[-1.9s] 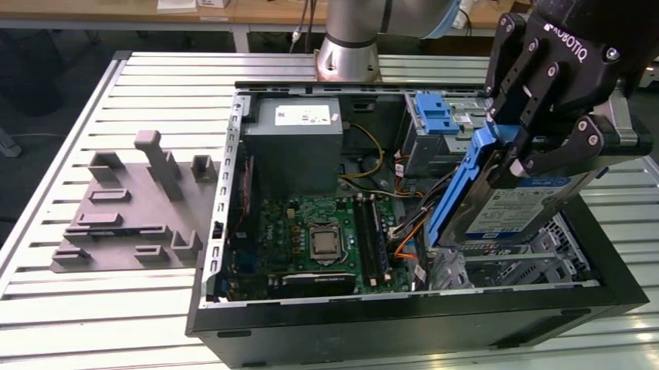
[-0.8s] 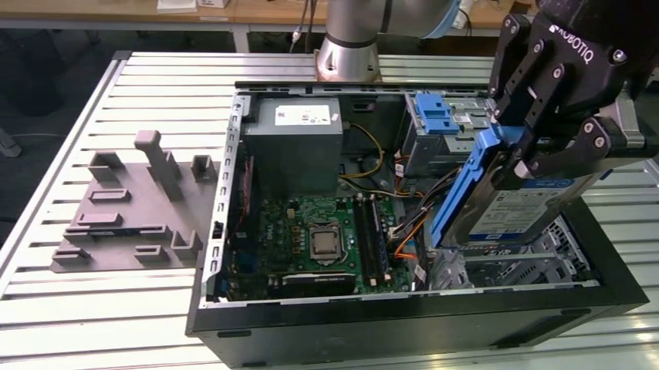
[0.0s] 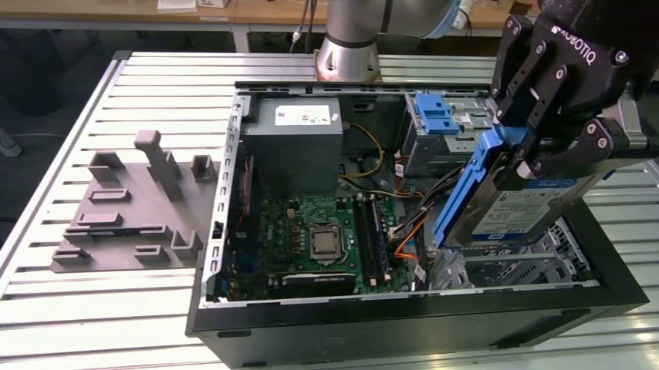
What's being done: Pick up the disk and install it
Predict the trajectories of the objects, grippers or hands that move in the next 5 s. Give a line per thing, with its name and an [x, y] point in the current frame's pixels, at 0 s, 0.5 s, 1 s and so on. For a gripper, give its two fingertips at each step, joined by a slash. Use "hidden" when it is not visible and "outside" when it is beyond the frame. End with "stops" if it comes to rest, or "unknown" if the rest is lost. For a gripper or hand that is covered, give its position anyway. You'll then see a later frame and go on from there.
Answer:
hard drive in blue caddy: [526, 191] [526, 191] [526, 191] [529, 191] [533, 191] [537, 192] [542, 193] [544, 194] [546, 195] stops
gripper: [495, 157]/[507, 182] [495, 158]/[507, 182] [495, 158]/[507, 182] [497, 158]/[509, 183] [503, 158]/[515, 183] [506, 159]/[519, 184] [512, 160]/[525, 185] [515, 162]/[528, 186] [519, 162]/[532, 187] stops

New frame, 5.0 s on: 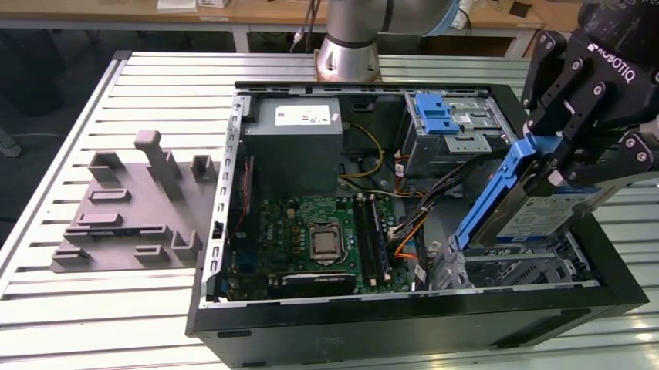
gripper: [523, 164]/[536, 188] [524, 165]/[537, 189] [524, 166]/[537, 190] [524, 167]/[537, 191] [523, 169]/[536, 193] [522, 170]/[534, 195] [520, 172]/[533, 196] [519, 174]/[532, 198] stops

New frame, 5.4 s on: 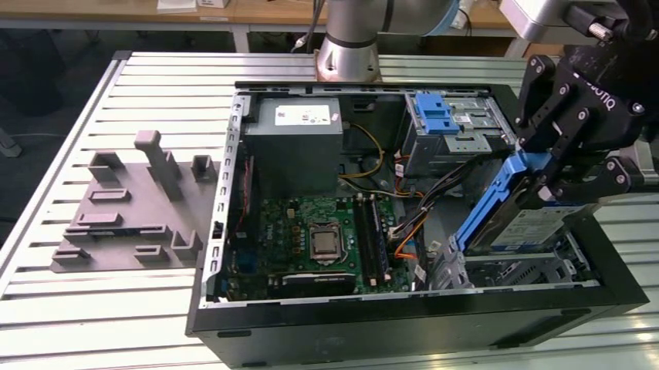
hard drive in blue caddy: [544, 209] [543, 210] [542, 211] [541, 212] [540, 213] [539, 214] [538, 215] [537, 217] stops
gripper: [516, 178]/[528, 201] [516, 179]/[527, 203] [514, 180]/[526, 204] [513, 182]/[525, 205] [512, 183]/[524, 207] [512, 184]/[523, 208] [511, 185]/[522, 209] [510, 187]/[521, 210] stops

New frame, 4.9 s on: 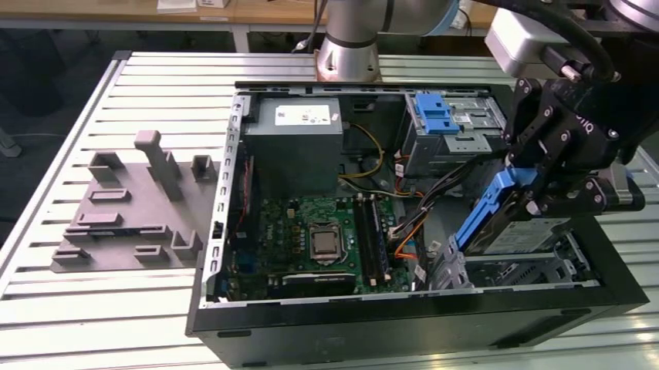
hard drive in blue caddy: [533, 220] [533, 221] [532, 222] [531, 223] [530, 224] [529, 226] [528, 227] [527, 228] stops
gripper: [507, 190]/[518, 214] [506, 191]/[517, 215] [505, 193]/[516, 216] [504, 194]/[515, 217] [503, 195]/[514, 218] [502, 197]/[513, 220] [501, 198]/[512, 221] [500, 199]/[511, 222] stops

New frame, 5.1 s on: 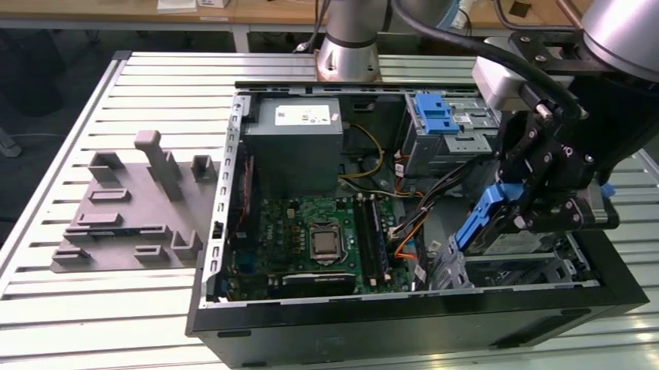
hard drive in blue caddy: [524, 231] [523, 232] [522, 233] [521, 234] [520, 235] [519, 237] [518, 238] [517, 239] stops
gripper: [497, 203]/[507, 226] [496, 205]/[506, 227] [495, 206]/[505, 229] [494, 207]/[504, 230] [493, 209]/[503, 231] [492, 210]/[502, 232] [491, 211]/[501, 234] [491, 212]/[500, 235] stops

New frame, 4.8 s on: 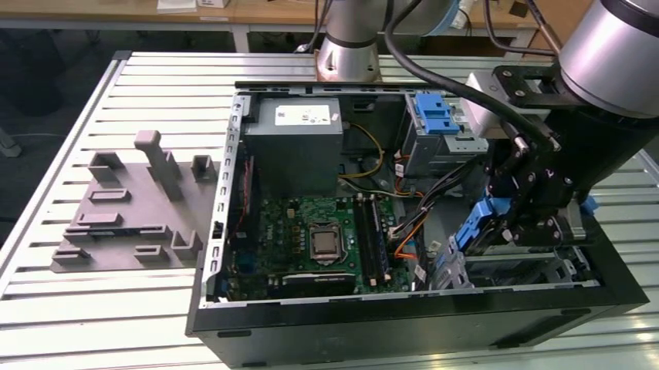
hard drive in blue caddy: [515, 242] [514, 243] [513, 243] [513, 244] [513, 244] [512, 244] [505, 255] [498, 265] stops
gripper: [488, 216]/[497, 238] [487, 217]/[496, 239] [487, 218]/[495, 240] [486, 218]/[495, 240] [486, 218]/[495, 240] [485, 219]/[494, 241] [485, 218]/[495, 243] [484, 214]/[497, 247] [485, 218]/[494, 243] [488, 227]/[491, 234] [489, 230]/[489, 231]

